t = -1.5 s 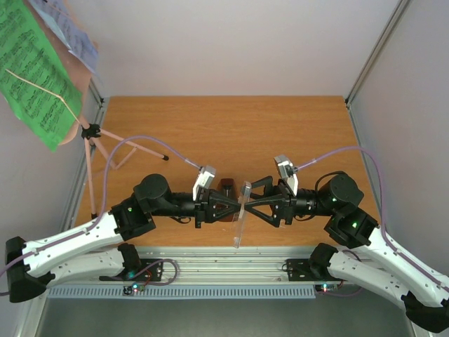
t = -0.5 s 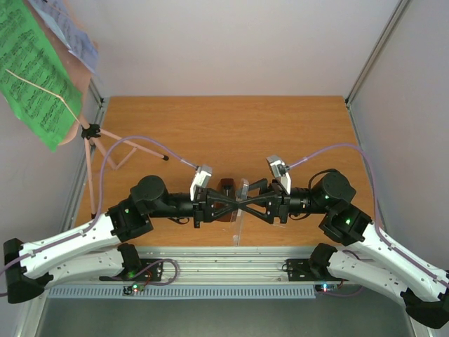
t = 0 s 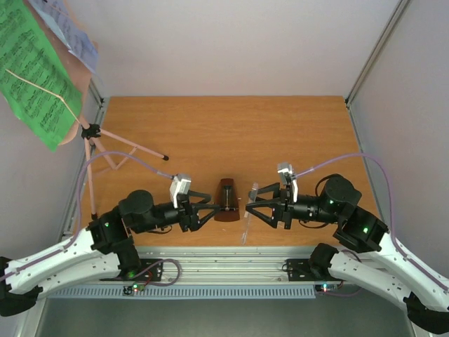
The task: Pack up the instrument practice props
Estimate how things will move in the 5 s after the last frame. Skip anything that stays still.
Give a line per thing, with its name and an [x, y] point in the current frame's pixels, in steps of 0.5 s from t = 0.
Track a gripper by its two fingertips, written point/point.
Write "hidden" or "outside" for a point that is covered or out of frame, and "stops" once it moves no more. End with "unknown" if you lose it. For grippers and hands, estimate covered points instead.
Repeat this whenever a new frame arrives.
clear plastic metronome cover: [249, 213] [252, 213] [254, 213] [255, 212] [255, 212] [258, 206] [258, 198] [243, 196] [238, 192] stops
brown wooden metronome: [227, 201] [227, 201] [227, 201] [229, 198] [234, 193] [237, 190] stops
robot's left gripper: [211, 198]/[220, 209] [200, 212]/[219, 223] [206, 208]/[224, 223] [210, 206]/[227, 219] [219, 203]/[230, 210] [224, 198]/[239, 205] [205, 177]/[222, 183] [214, 163]/[230, 170] [202, 157]/[220, 167] stops
robot's right gripper: [246, 208]/[249, 192] [249, 209]/[256, 195] [250, 208]/[258, 194] [250, 208]/[258, 194] [251, 207]/[258, 193] [255, 200]/[265, 187] [254, 193]/[266, 182] [239, 191]/[252, 180] [233, 189]/[247, 180] [232, 187]/[246, 178] [231, 186]/[245, 178]

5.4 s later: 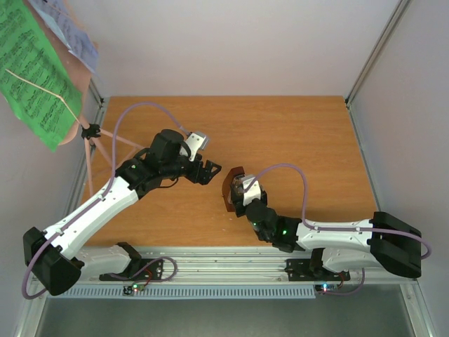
robot's left gripper: [201, 157]/[220, 168] [202, 157]/[220, 168] [202, 157]/[220, 168] [202, 157]/[220, 168] [202, 157]/[220, 168] [201, 157]/[220, 168] [198, 154]/[216, 171] [228, 155]/[242, 177] [232, 164]/[244, 185] [234, 169]/[240, 180] [235, 168]/[242, 179]
robot's right gripper: [233, 186]/[247, 178] [232, 187]/[246, 178] [232, 186]/[246, 178] [232, 185]/[246, 177] [230, 184]/[244, 176] [229, 192]/[251, 175] [256, 186]/[282, 169] [270, 186]/[294, 178] [269, 192]/[291, 184] stops

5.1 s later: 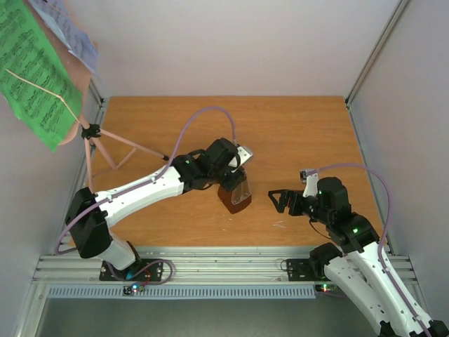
brown wooden metronome: [234, 191] [234, 186] [235, 185] [235, 185] [235, 185] [236, 185] [238, 183] stops
robot's left gripper: [234, 168]/[243, 177] [228, 166]/[248, 174] [209, 176]/[235, 185] [210, 195]/[233, 204] [219, 195]/[235, 200] [221, 198]/[236, 203] [222, 197]/[238, 202] [223, 196]/[240, 201] [224, 195]/[241, 200] stops
robot's right gripper: [270, 197]/[291, 188] [271, 201]/[292, 193] [269, 205]/[288, 196] [248, 173]/[263, 157] [233, 174]/[243, 156] [232, 175]/[239, 162] [234, 172]/[242, 160] stops

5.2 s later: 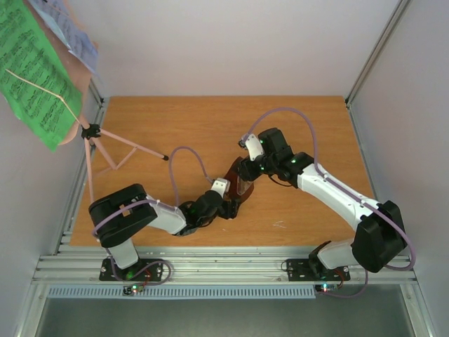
clear plastic metronome cover: [244, 180] [268, 170] [298, 162] [333, 163] [337, 164] stops
brown wooden metronome: [239, 183] [264, 173] [295, 165] [329, 167] [333, 167] stops
robot's left gripper: [224, 194]/[242, 200] [204, 182]/[227, 187] [179, 175]/[204, 179] [171, 179]/[196, 183] [160, 184]/[184, 182] [127, 182]/[149, 170] [84, 163]/[107, 145] [68, 135]/[98, 123] [65, 123]/[90, 116] [65, 106]/[82, 102] [72, 100]/[79, 99]
robot's right gripper: [234, 171]/[242, 159] [246, 166]/[257, 157] [301, 147]/[315, 145] [337, 152]/[354, 156] [337, 134]/[367, 141] [323, 142]/[352, 145] [311, 149]/[337, 148] [306, 151]/[331, 148] stops

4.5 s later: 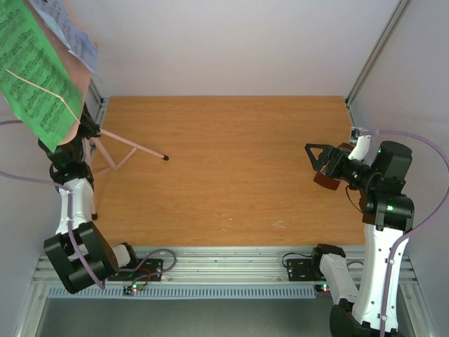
pink tripod music stand: [72, 98] [71, 97] [81, 94] [117, 88] [167, 89] [202, 98] [200, 109] [197, 122] [197, 121] [201, 115] [215, 100]
green sheet of music: [32, 72] [31, 71] [47, 68] [82, 62] [115, 58] [146, 57] [137, 71] [127, 87] [128, 86] [132, 79] [149, 62]
pale lavender sheet of music: [67, 29] [67, 29] [83, 29] [132, 30] [199, 38] [247, 52] [244, 68] [235, 81] [235, 80] [239, 76] [254, 64]
robot's left gripper: [65, 105]/[82, 102] [72, 100]/[79, 99] [78, 98]/[83, 98] [132, 90]/[137, 91] [193, 100]/[196, 103] [223, 117]/[224, 121] [222, 135]/[222, 140] [214, 141]/[215, 150] [200, 136]/[204, 152] [164, 135]/[180, 145] [153, 148]/[171, 153]
robot's right gripper: [305, 151]/[330, 147] [305, 152]/[330, 148] [306, 151]/[330, 147] [306, 151]/[330, 147] [300, 153]/[323, 146] [269, 174]/[284, 156] [241, 192]/[252, 170] [215, 203]/[226, 184] [211, 189]/[220, 178] [212, 180]/[214, 178] [220, 168]/[223, 166]

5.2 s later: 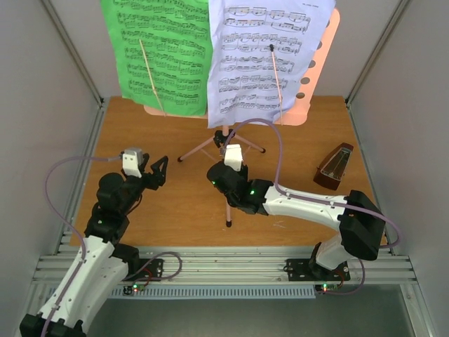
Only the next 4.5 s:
pale lavender sheet of music: [264, 57] [269, 55] [267, 56] [267, 56] [267, 56] [267, 56] [267, 56] [270, 55] [275, 54] [275, 54]
robot's left gripper: [148, 154]/[166, 157] [135, 161]/[159, 161] [125, 164]/[151, 162] [125, 165]/[151, 165] [157, 164]/[174, 167] [180, 141]/[193, 150] [209, 119]/[221, 131] [214, 95]/[226, 104] [208, 89]/[222, 97] [209, 87]/[222, 95]
robot's right gripper: [226, 160]/[229, 159] [225, 159]/[236, 155] [216, 171]/[239, 155] [239, 186]/[261, 167] [287, 165]/[314, 162] [292, 144]/[318, 134] [292, 136]/[310, 120] [286, 106]/[298, 94] [284, 98]/[295, 87] [283, 94]/[291, 85]

